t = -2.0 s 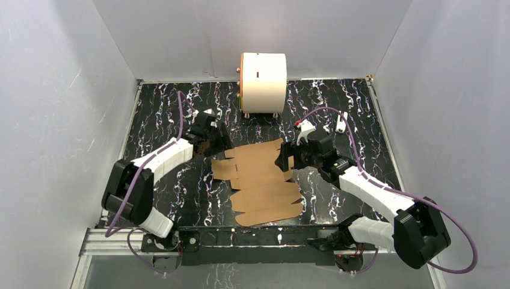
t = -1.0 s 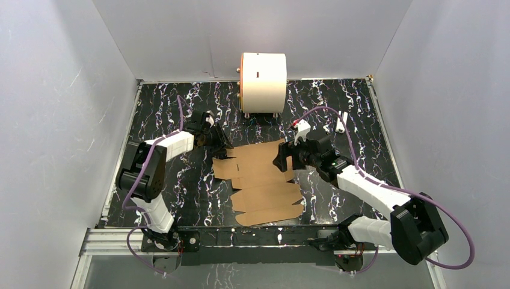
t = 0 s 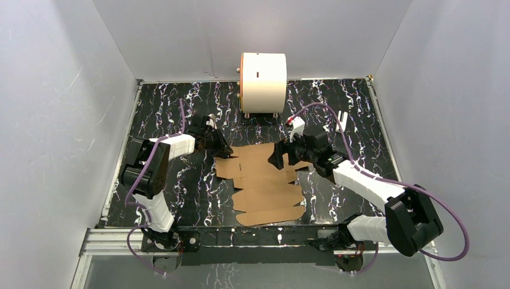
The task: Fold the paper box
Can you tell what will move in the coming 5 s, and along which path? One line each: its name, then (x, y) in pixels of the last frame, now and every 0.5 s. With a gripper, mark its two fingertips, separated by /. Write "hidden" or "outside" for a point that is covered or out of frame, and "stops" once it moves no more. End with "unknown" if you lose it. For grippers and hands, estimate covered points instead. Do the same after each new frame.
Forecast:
brown cardboard box blank: (264, 181) (263, 180) (262, 175) (262, 175) (260, 176) (255, 177) (258, 176) (264, 187) (269, 197) (260, 158) (260, 151)
robot's left gripper: (231, 152)/(232, 151) (234, 146)/(235, 145) (238, 138)/(239, 138) (238, 138)/(238, 138) (237, 138)/(238, 138) (236, 139)/(238, 140) (224, 132)/(231, 132) (204, 142)/(217, 138) (208, 153)/(222, 147) (205, 138)/(218, 132) (203, 139)/(216, 132)
robot's right gripper: (269, 159)/(284, 150) (260, 136)/(273, 119) (262, 142)/(269, 126) (261, 144)/(265, 130) (261, 144)/(262, 137) (260, 142)/(260, 141) (257, 140)/(257, 140) (259, 155)/(259, 155) (266, 170)/(266, 170) (257, 127)/(257, 127) (256, 124)/(256, 124)

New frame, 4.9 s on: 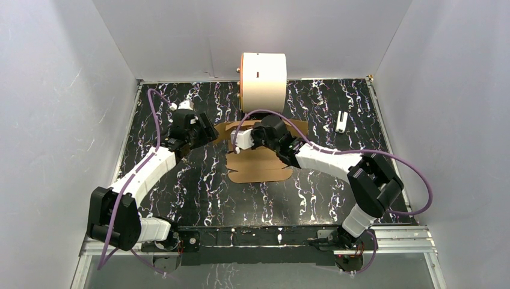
brown cardboard box blank: (260, 149) (263, 159) (265, 164) (265, 166) (265, 167) (265, 168) stops
robot's left gripper: (203, 139)/(217, 133) (204, 140)/(217, 133) (207, 140)/(220, 134) (209, 141)/(223, 135) (219, 147)/(232, 143) (224, 153)/(237, 150) (231, 155)/(238, 154) (236, 160)/(244, 159) (238, 168)/(247, 168) (232, 158)/(242, 161) (201, 140)/(211, 139)
robot's right gripper: (256, 123)/(256, 123) (261, 138)/(261, 138) (263, 134)/(263, 134) (259, 141)/(259, 141) (259, 143)/(259, 143) (260, 144)/(260, 144) (261, 145)/(261, 145) (260, 147)/(260, 147) stops

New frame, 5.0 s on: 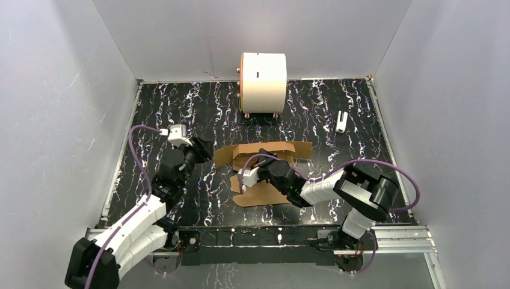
robot's left gripper: (203, 141)/(213, 140) (199, 147)/(208, 145) (215, 148)/(223, 148) (228, 154)/(235, 155) (229, 161)/(236, 164) (229, 167)/(238, 171) (227, 162)/(236, 166) (231, 162)/(240, 167) (234, 160)/(241, 163) (233, 156)/(237, 157) (229, 152)/(232, 152)
robot's right gripper: (260, 150)/(260, 150) (259, 149)/(259, 149) (258, 148)/(258, 148) (257, 148)/(257, 148) (256, 150)/(256, 150) (256, 155)/(256, 155) (256, 156)/(256, 156) (257, 157)/(257, 157) (256, 157)/(256, 157) (254, 156)/(254, 156) (249, 155)/(249, 155)

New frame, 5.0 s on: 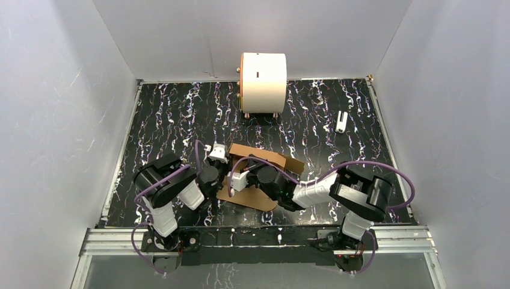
brown cardboard box blank: (257, 176) (254, 176) (251, 176) (247, 177) (243, 178) (241, 175) stops
robot's left gripper: (229, 152)/(232, 152) (227, 149)/(229, 150) (224, 150)/(229, 151) (212, 157)/(223, 157) (202, 158)/(216, 157) (198, 156)/(211, 154) (217, 164)/(231, 161) (237, 174)/(250, 171) (249, 170)/(266, 171) (252, 165)/(271, 170) (254, 162)/(272, 168)
robot's right gripper: (249, 155)/(249, 155) (246, 156)/(246, 156) (246, 155)/(246, 155) (247, 158)/(249, 151) (252, 157)/(258, 142) (265, 152)/(277, 136) (280, 156)/(294, 143) (280, 161)/(292, 150) (281, 159)/(284, 156) (281, 159)/(281, 159) (280, 160)/(280, 160)

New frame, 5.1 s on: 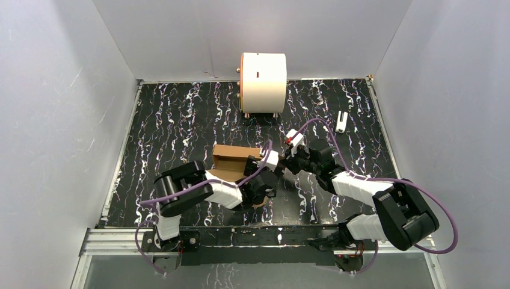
brown cardboard box blank: (238, 174) (238, 174) (238, 174) (238, 174) (237, 174) (237, 174) (236, 174) (236, 172) (234, 167) (237, 165) (241, 162)
robot's left gripper: (255, 161)/(273, 167) (252, 159)/(266, 163) (244, 161)/(258, 162) (244, 165)/(256, 166) (244, 166)/(255, 167) (243, 166)/(254, 166) (244, 166)/(254, 166) (244, 166)/(255, 166) (239, 164)/(250, 164) (221, 169)/(232, 168) (226, 170)/(237, 168)
robot's right gripper: (280, 160)/(280, 160) (280, 160)/(280, 160) (279, 160)/(279, 160) (277, 163)/(277, 162) (273, 157)/(280, 149) (268, 155)/(275, 147) (261, 159)/(269, 152) (263, 156)/(264, 155) (264, 153)/(264, 153) (264, 150)/(265, 149) (267, 147)/(268, 146)

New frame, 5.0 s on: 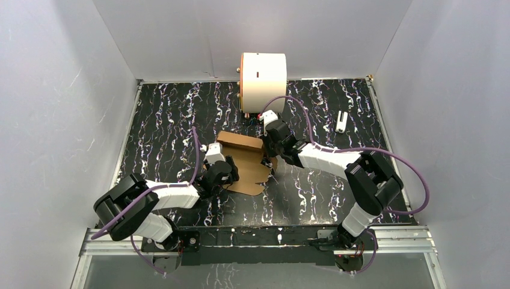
robot's left gripper: (226, 170)/(237, 168) (234, 174)/(244, 171) (235, 173)/(244, 170) (236, 176)/(246, 174) (233, 152)/(250, 152) (225, 133)/(247, 135) (232, 131)/(251, 136) stops
robot's right gripper: (267, 147)/(268, 146) (267, 149)/(271, 147) (270, 150)/(275, 148) (266, 151)/(271, 149) (265, 153)/(270, 150) (266, 153)/(271, 150) (265, 154)/(270, 151) (270, 149)/(278, 145) (293, 131)/(301, 129) (282, 138)/(287, 135) (272, 151)/(278, 146)

